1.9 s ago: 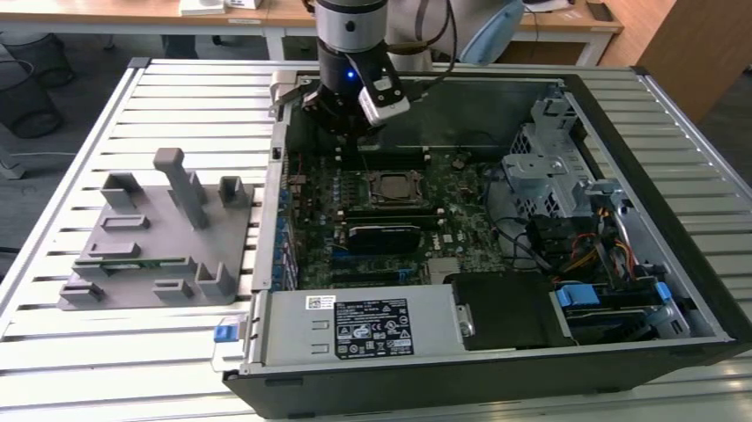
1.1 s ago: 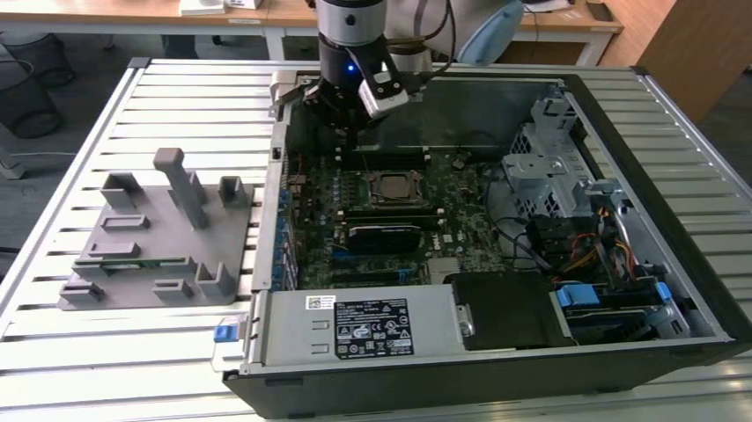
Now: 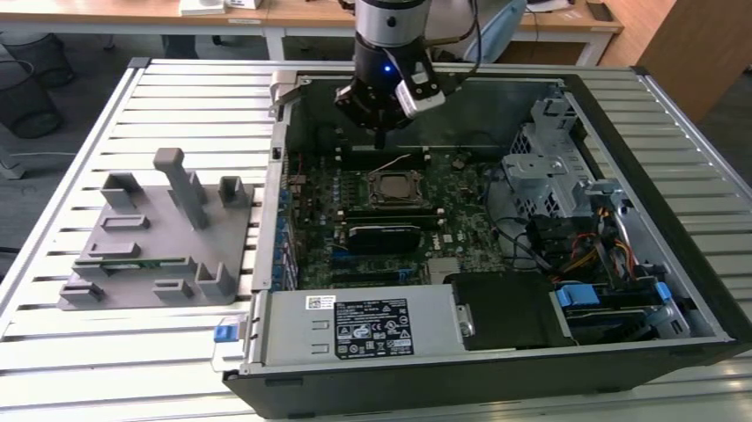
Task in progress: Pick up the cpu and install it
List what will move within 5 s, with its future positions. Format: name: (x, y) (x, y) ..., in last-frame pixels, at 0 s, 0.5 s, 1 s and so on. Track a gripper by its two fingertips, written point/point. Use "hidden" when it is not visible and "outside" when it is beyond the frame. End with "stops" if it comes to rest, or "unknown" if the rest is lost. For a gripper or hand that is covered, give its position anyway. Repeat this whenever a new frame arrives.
gripper: (379, 151)/(378, 151) (379, 148)/(378, 148) (383, 150)/(382, 150) (387, 151)/(387, 151) (388, 154)/(388, 154) (389, 157)/(389, 157) (391, 159)/(391, 159) stops

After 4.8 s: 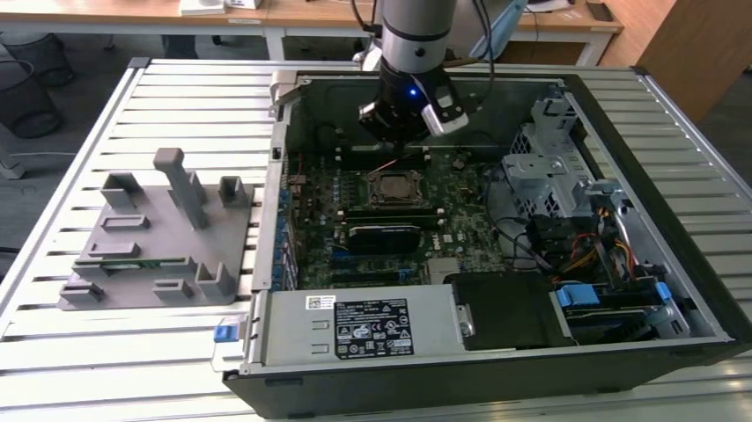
gripper: (396, 161)/(395, 161) (397, 162)/(397, 162) (399, 163)/(399, 163) (399, 166)/(399, 166) (400, 168)/(400, 168) (401, 170)/(401, 170) stops

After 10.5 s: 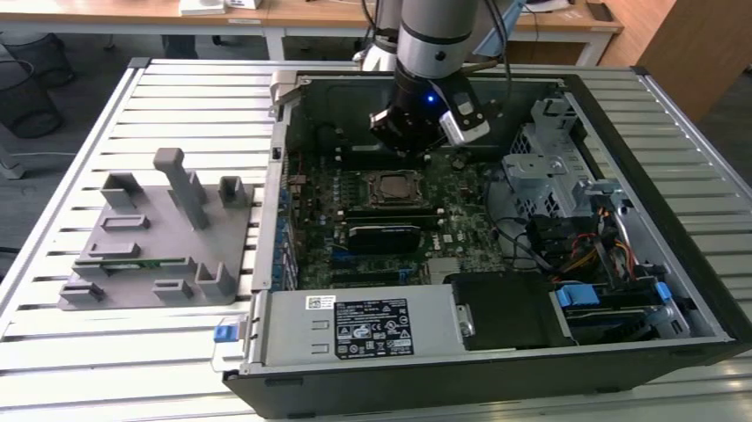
gripper: (407, 170)/(406, 170) (409, 179)/(408, 179) (409, 187)/(409, 187) (409, 189)/(409, 189) (410, 191)/(409, 191) (410, 195)/(410, 195) (410, 196)/(410, 196) (410, 196)/(409, 196) (410, 199)/(410, 199) (408, 200)/(408, 200) (400, 200)/(400, 200)

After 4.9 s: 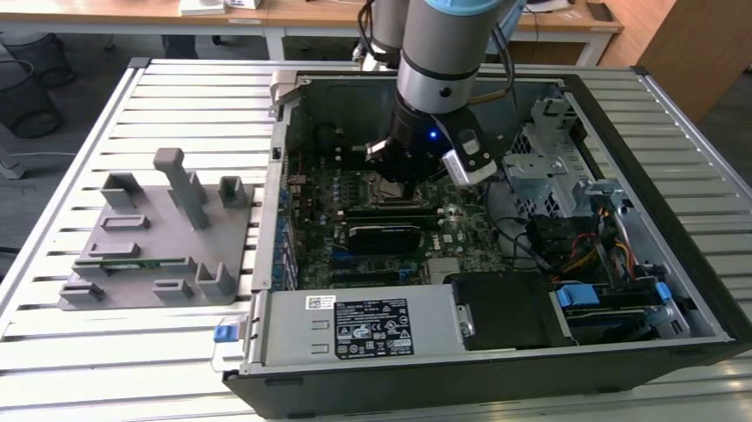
gripper: (403, 200)/(403, 200) (392, 200)/(392, 200) (388, 202)/(388, 202) (384, 204)/(384, 204) (384, 202)/(383, 202) (381, 202)/(380, 203) (378, 204)/(378, 204) stops

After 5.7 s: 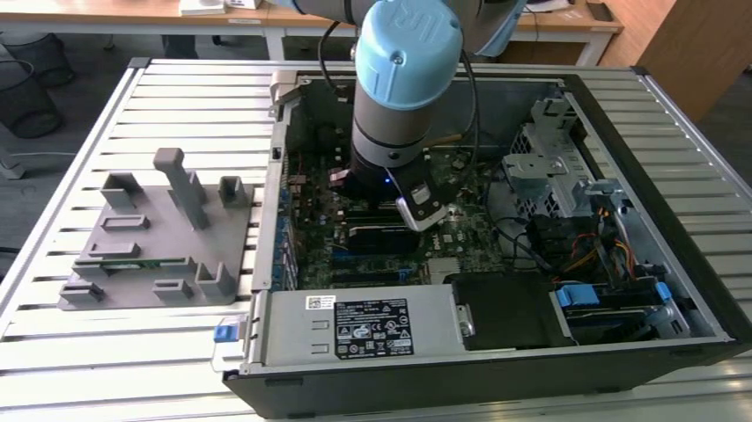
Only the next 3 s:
gripper: (372, 209)/(372, 209) (370, 207)/(369, 207) (369, 208)/(369, 208) (368, 208)/(367, 208) (367, 206)/(367, 206) (368, 195)/(368, 195) (368, 190)/(368, 190)

